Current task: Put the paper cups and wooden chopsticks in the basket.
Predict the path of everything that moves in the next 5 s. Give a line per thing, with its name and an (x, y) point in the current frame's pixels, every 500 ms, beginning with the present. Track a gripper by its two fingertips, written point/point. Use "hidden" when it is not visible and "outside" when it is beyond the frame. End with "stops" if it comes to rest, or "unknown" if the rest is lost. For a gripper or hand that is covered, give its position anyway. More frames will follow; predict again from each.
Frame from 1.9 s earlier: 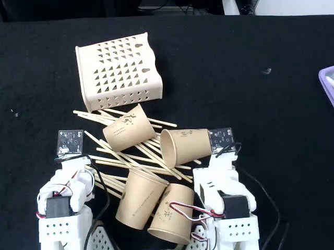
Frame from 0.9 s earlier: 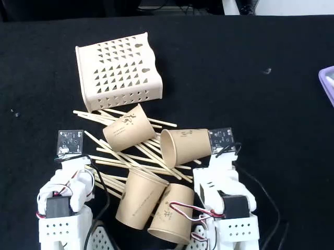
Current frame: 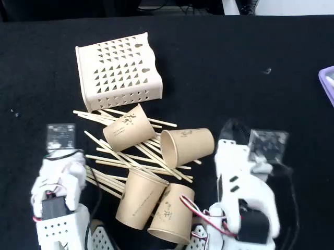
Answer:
beige plastic basket: (119, 72) (119, 72) (119, 72) (119, 72) (118, 69) (59, 63) (61, 62) (67, 60) (64, 61) (60, 62) (66, 61)
left gripper: (72, 154)/(67, 154) (76, 131)/(67, 128) (80, 109)/(67, 102) (83, 86)/(67, 76) (83, 79)/(76, 78) (48, 79)/(41, 80) (36, 61)/(26, 74) (41, 52)/(26, 71) (42, 50)/(30, 66) (43, 52)/(30, 65) (60, 62)/(51, 69)
right gripper: (230, 121)/(236, 121) (225, 113)/(233, 113) (220, 106)/(231, 106) (215, 98)/(229, 98) (211, 106)/(225, 106) stops

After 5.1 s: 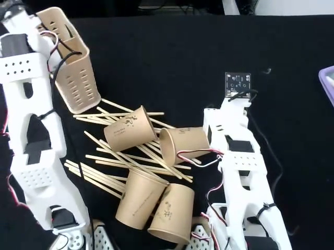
beige plastic basket: (68, 61) (93, 34) (109, 46) (113, 51) (112, 52) (113, 55) (114, 57) (120, 73) (118, 73) (124, 78) (130, 83)
left gripper: (64, 65)/(56, 70) (81, 44)/(75, 46) (96, 55)/(90, 56) (105, 64)/(93, 61) (103, 68)/(90, 64) (98, 68)/(87, 67) (93, 68)/(85, 71) (92, 72)/(83, 71) (91, 72)/(83, 71) (97, 73)/(90, 72) (104, 74)/(97, 73)
right gripper: (211, 106)/(225, 106) (211, 106)/(225, 106) (211, 106)/(225, 106) (211, 106)/(225, 107) (210, 107)/(225, 107) (210, 107)/(225, 107) (210, 107)/(225, 107) (210, 107)/(225, 107) (210, 107)/(225, 107) (193, 83)/(211, 83) (176, 60)/(196, 59)

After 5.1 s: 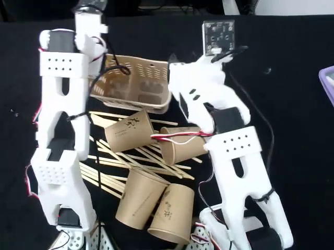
beige plastic basket: (131, 84) (145, 86) (145, 87) (144, 103) (148, 94) (152, 86) (153, 85) stops
brown paper cup: (184, 145) (184, 145) (184, 145) (184, 145) (184, 145) (184, 145) (185, 144) (186, 144) (189, 141) (204, 128) (219, 114)
brown paper cup: (131, 132) (131, 132) (131, 132) (136, 143) stops
left gripper: (105, 74)/(99, 73) (118, 76)/(111, 74) (118, 77)/(111, 76) (117, 93)/(107, 91) (126, 90)/(100, 84) (121, 85)/(92, 79) (105, 96)/(79, 94) (90, 108)/(66, 108) (78, 120)/(56, 122) (81, 130)/(60, 132) (83, 141)/(64, 143)
right gripper: (173, 55)/(194, 54) (174, 80)/(193, 77) (180, 81)/(195, 81) (185, 91)/(192, 91) (185, 78)/(195, 81) (184, 75)/(197, 80) (178, 99)/(189, 101) (173, 123)/(181, 123) (174, 139)/(180, 137) (204, 123)/(210, 122) (234, 107)/(240, 108)

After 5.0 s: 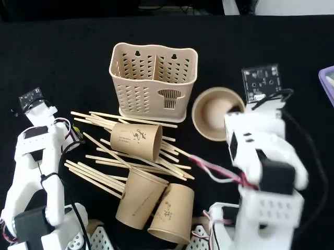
brown paper cup: (219, 114) (181, 57) (171, 52) (173, 65) (174, 72) stops
brown paper cup: (136, 141) (136, 141) (136, 141) (136, 141) (136, 140) (135, 139) (135, 137) (136, 130) (139, 119) (141, 108) (168, 74)
right gripper: (234, 107)/(240, 108) (195, 45)/(202, 44) (185, 46)/(192, 46) (186, 54)/(197, 54) (181, 71)/(194, 70) (168, 100)/(178, 98) (155, 129)/(161, 125) (151, 134)/(156, 129) (153, 122)/(159, 117) (156, 111)/(161, 105) (179, 80)/(183, 73)

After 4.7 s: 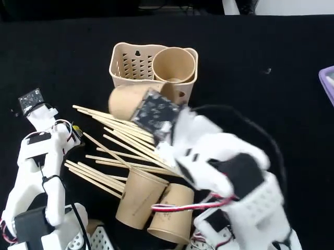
brown paper cup: (142, 103) (185, 54) (189, 49) (181, 52) hidden hidden (174, 67) stops
brown paper cup: (140, 197) (140, 197) (140, 197) (140, 197) (140, 197) (140, 197) (140, 197) (140, 197) (140, 198) (138, 209) (134, 184)
left gripper: (83, 142)/(65, 144) (83, 142)/(65, 144) (83, 142)/(65, 144) (83, 142)/(65, 144) (83, 142)/(65, 144) (83, 142)/(65, 144) (83, 142)/(65, 144) (83, 142)/(65, 144) (65, 143)/(49, 151) (60, 141)/(45, 152) (60, 141)/(45, 152)
right gripper: (157, 106)/(162, 100) (194, 63)/(197, 55) (194, 54)/(196, 47) (193, 52)/(193, 42) (174, 52)/(178, 42) (145, 53)/(156, 44) (135, 117)/(141, 104) (141, 170)/(140, 158) (143, 181)/(142, 173) (140, 192)/(139, 186) (133, 178)/(132, 172)

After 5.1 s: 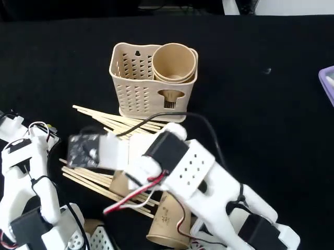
brown paper cup: (133, 177) (135, 166) (135, 178) (138, 185) (143, 183) (149, 182) (148, 187) (146, 187) (148, 164) (150, 141) (151, 122)
right gripper: (131, 174)/(130, 168) (137, 156)/(137, 150) (137, 166)/(137, 160) (140, 172)/(139, 165) (146, 171)/(145, 163) (151, 170)/(151, 161) (150, 176)/(150, 168) (149, 177)/(149, 170) (148, 158)/(149, 152) (147, 140)/(149, 133) (146, 125)/(149, 118)

